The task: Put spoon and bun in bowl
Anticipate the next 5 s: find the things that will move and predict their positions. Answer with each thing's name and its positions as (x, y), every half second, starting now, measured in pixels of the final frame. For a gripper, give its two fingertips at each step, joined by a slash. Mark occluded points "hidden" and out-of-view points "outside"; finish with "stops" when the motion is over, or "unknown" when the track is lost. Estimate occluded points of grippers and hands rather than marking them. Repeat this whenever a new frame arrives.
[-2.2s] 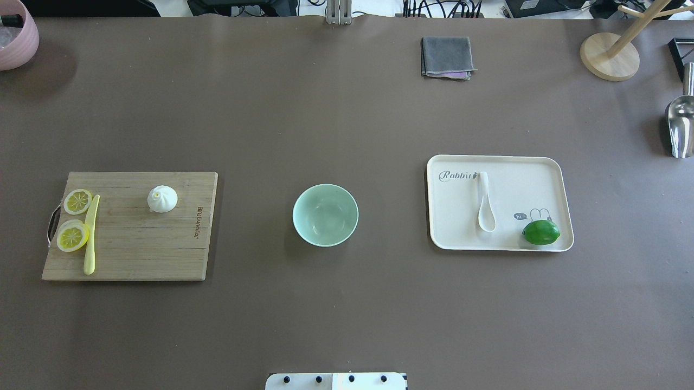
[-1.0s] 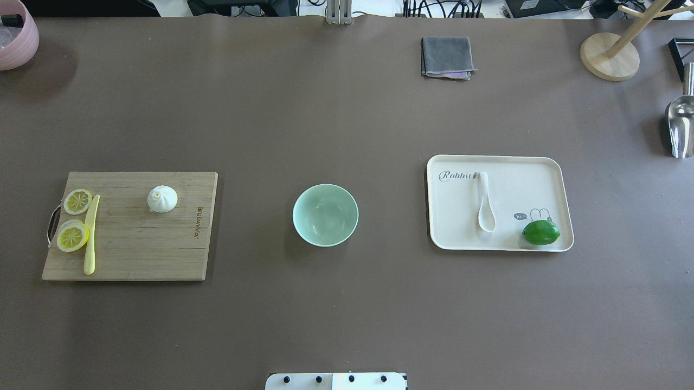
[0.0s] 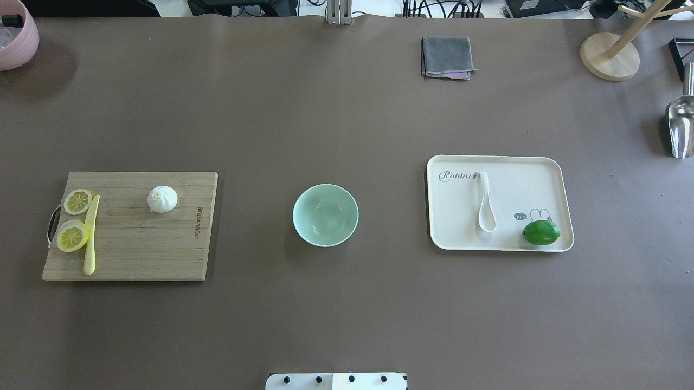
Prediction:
white ceramic spoon: (486, 204) (486, 204) (486, 204) (486, 204) (486, 204) (486, 204) (473, 201) (411, 190) (371, 198) (331, 207) (327, 208)
robot's left gripper: outside outside (25, 139)/(58, 135) (73, 139)/(108, 133) (87, 139)/(123, 132) (89, 138)/(124, 131) (90, 137)/(125, 130) (90, 138)/(125, 131) (90, 139)/(125, 132) (98, 143)/(133, 136) (128, 176)/(163, 171)
robot's right gripper: outside (652, 138)/(685, 133) (540, 157)/(578, 153) (480, 184)/(517, 182) (470, 188)/(502, 187) (477, 190)/(487, 190) (471, 185)/(477, 186) (403, 166)/(410, 169) (349, 171)/(356, 176) (340, 166)/(358, 178) (358, 143)/(394, 167)

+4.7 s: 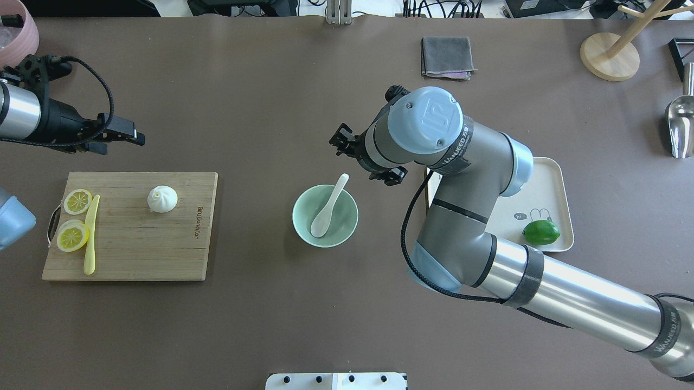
white steamed bun: (163, 198) (163, 198) (163, 199) (171, 197) (212, 189) (286, 194) (315, 228) stops
robot's left gripper: (108, 150)/(143, 143) (135, 188)/(169, 184) (144, 195)/(172, 193) (157, 196)/(171, 195) (193, 183)/(195, 183) (281, 184)/(284, 183) (288, 202)/(312, 195) (201, 187)/(238, 182) (21, 141)/(58, 149) outside outside
robot's right gripper: (342, 153)/(370, 174) (364, 143)/(401, 166) (372, 147)/(408, 170) (378, 150)/(414, 171) (386, 145)/(423, 166) (436, 131)/(473, 150) (462, 123)/(500, 141) (523, 125)/(564, 136) (629, 128)/(671, 131) outside outside

